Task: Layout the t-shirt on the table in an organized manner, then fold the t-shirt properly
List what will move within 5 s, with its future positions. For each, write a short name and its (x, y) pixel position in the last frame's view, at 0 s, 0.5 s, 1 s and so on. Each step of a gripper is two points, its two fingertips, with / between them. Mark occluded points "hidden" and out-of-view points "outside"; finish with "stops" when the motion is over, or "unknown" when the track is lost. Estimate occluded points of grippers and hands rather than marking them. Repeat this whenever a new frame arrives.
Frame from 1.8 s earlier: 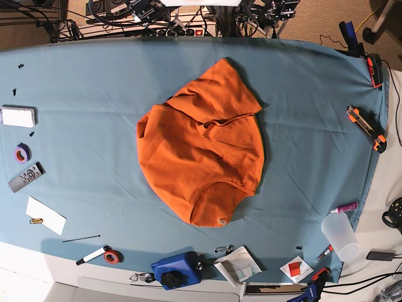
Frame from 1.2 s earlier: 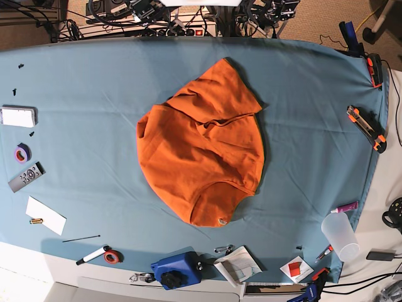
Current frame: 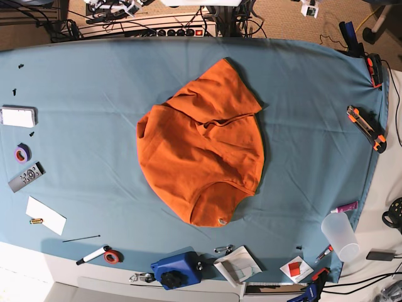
orange t-shirt: (204, 146) (204, 146) (204, 146) (204, 146) (204, 146) (205, 149) (202, 162) (196, 169) (199, 158) (206, 147) (206, 145)
robot's left gripper: (296, 2)/(295, 2) (328, 11)/(328, 11) (348, 74)/(347, 74) (360, 99)/(340, 96) (359, 98)/(340, 96) (359, 99)/(340, 96) (360, 106)/(341, 104) stops
robot's right gripper: outside (125, 5)/(124, 5) (121, 61)/(120, 62) (147, 79)/(131, 92) (201, 72)/(190, 90) (227, 75)/(220, 92) (215, 120)/(214, 121) (146, 160)/(145, 161) (235, 92)/(235, 93) (235, 76)/(233, 90) (221, 157)/(212, 168)

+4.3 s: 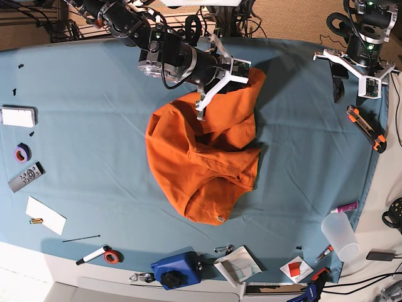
orange t-shirt: (205, 148) (206, 146) (207, 143) (207, 142) (207, 141) (207, 141) (207, 141) (207, 142) (203, 145) (186, 145) (165, 132)
robot's left gripper: (361, 106)/(341, 104) (361, 106)/(341, 104) (361, 106)/(341, 104) (361, 108)/(341, 105) (360, 112)/(340, 110) (360, 112)/(340, 110) (360, 112)/(340, 110) (360, 112)/(340, 110) (360, 112)/(340, 110) (347, 110)/(327, 107) (275, 120)/(256, 110)
robot's right gripper: (236, 83)/(236, 84) (226, 131)/(218, 144) (208, 170)/(200, 179) (205, 147)/(196, 155) (217, 145)/(208, 155) (224, 130)/(215, 140) (213, 135)/(204, 145) (211, 130)/(203, 139) (202, 165)/(200, 167) (110, 196)/(108, 196) (67, 123)/(66, 123)

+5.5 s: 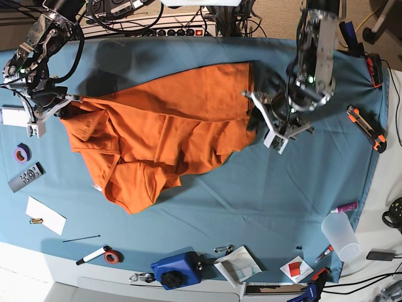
orange t-shirt: (161, 131) (160, 131) (162, 140) (174, 176) (182, 180) stops
robot's left gripper: (266, 141)/(250, 133) (252, 140)/(238, 134) (244, 147)/(243, 146) (291, 231)/(290, 231) (291, 242)/(275, 239) (271, 202)/(259, 198) (265, 197)/(251, 192) (261, 192)/(246, 187) (249, 191)/(246, 190) (253, 182)/(252, 182) (255, 183)/(255, 182)
robot's right gripper: (69, 107)/(67, 107) (69, 107)/(67, 107) (69, 107)/(67, 107) (69, 125)/(67, 125) (92, 144)/(90, 145) (88, 142)/(87, 143) stops

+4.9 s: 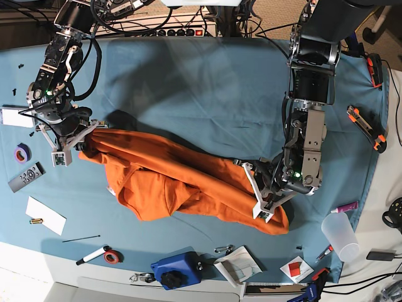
orange t-shirt: (183, 179) (188, 176) (189, 175) (190, 174) (191, 172) (197, 161) (204, 143) (207, 137) stops
robot's left gripper: (255, 183)/(255, 183) (275, 157)/(274, 157) (295, 132)/(294, 132) (277, 138)/(261, 134) (261, 138)/(260, 138) (283, 115)/(282, 115) (308, 93)/(307, 93) (309, 82)/(308, 82) (309, 77)/(308, 77) (331, 69)/(316, 64) (337, 91)/(321, 85)
robot's right gripper: (88, 141)/(87, 141) (88, 141)/(87, 141) (106, 131)/(104, 131) (106, 131)/(104, 132) (106, 132)/(104, 133) (111, 117)/(109, 117) (102, 83)/(100, 83) (103, 75)/(92, 78) (87, 133)/(76, 135) (95, 164)/(85, 166) (127, 206)/(118, 210)

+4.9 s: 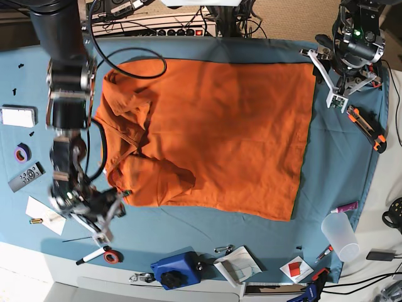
orange t-shirt: (207, 134) (207, 134) (204, 136) (200, 138) (199, 138) (199, 138) (198, 138) (197, 138) (179, 145) (174, 147) (173, 147)
robot's left gripper: (337, 91)/(321, 86) (337, 93)/(321, 88) (337, 94)/(320, 88) (336, 97)/(320, 92) (332, 102)/(316, 96) (332, 102)/(316, 97) (330, 102)/(314, 96) (327, 101)/(311, 96) (327, 102)/(311, 97) stops
robot's right gripper: (122, 204)/(112, 208) (134, 181)/(128, 185) (104, 215)/(103, 215) (69, 160)/(69, 159) (66, 158)/(60, 155) (54, 206)/(47, 203) (81, 185)/(73, 183) (66, 196)/(65, 196) (36, 217)/(36, 217) (46, 229)/(37, 227) (46, 188)/(37, 186)

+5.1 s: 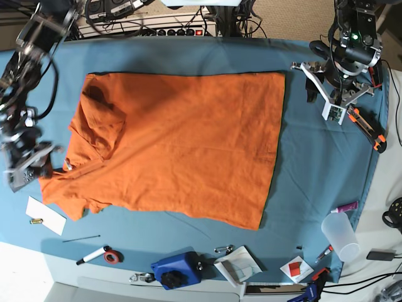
robot's right gripper: (53, 174)/(43, 173) (84, 111)/(74, 113) (94, 102)/(88, 103) (88, 111)/(87, 111) (77, 96)/(74, 97) (93, 117)/(81, 119) (107, 116)/(106, 117) (101, 109)/(100, 109) (101, 116)/(91, 121) (111, 115)/(101, 119) (110, 108)/(109, 108)

